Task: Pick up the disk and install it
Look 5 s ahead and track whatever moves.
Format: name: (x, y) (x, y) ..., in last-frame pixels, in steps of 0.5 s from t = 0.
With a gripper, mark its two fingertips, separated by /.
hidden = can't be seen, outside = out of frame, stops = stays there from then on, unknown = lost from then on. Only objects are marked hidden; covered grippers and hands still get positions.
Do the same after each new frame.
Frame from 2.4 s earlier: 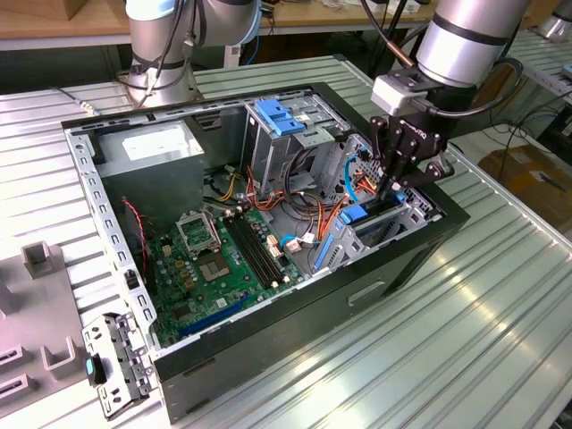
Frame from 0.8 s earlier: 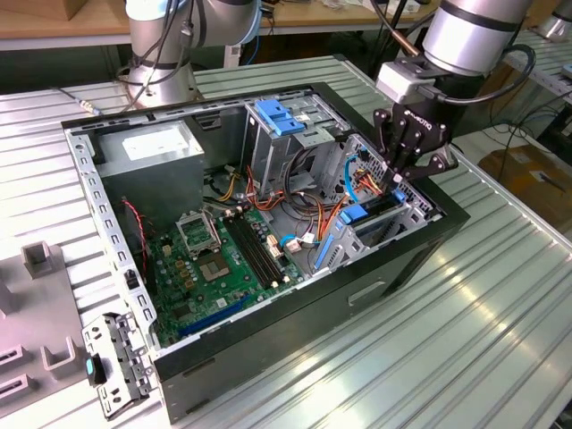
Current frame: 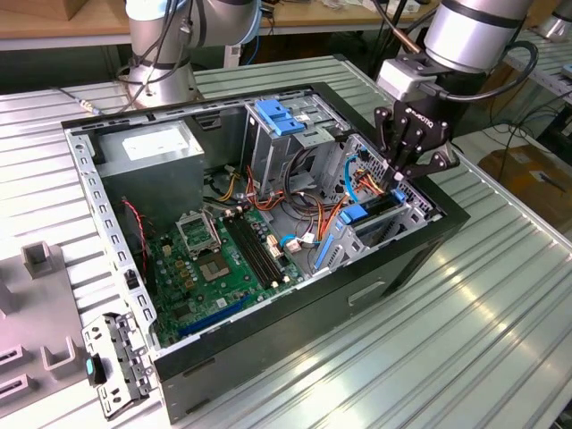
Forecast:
gripper: (391, 185)/(391, 185) (387, 186)/(388, 186) (384, 186)/(384, 187) (389, 176)/(390, 176) (392, 165)/(393, 165) (379, 152)/(379, 152) (371, 151)/(371, 151) (368, 147)/(368, 147) (363, 145)/(364, 146) (358, 145)/(368, 152) (363, 154)/(369, 158)

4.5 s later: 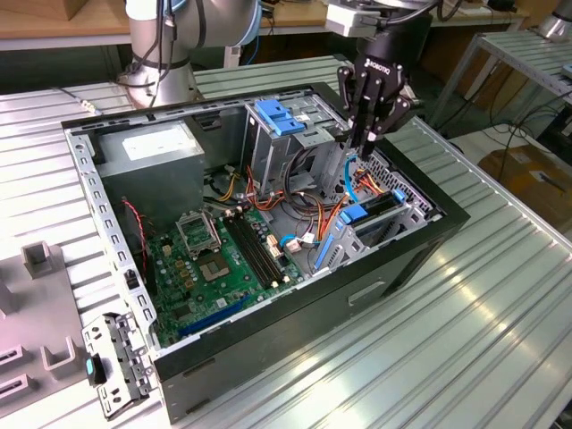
blue SATA data cable: (349, 175) (349, 176) (349, 176) (350, 177) (351, 178) (351, 180) (351, 182) (354, 184) stops
gripper: (358, 145)/(368, 152) (363, 154)/(369, 158) (365, 158)/(369, 160) (369, 162)/(372, 163) (371, 167)/(374, 169) (364, 172)/(367, 174) (370, 180)/(373, 182) (376, 188)/(379, 190) stops

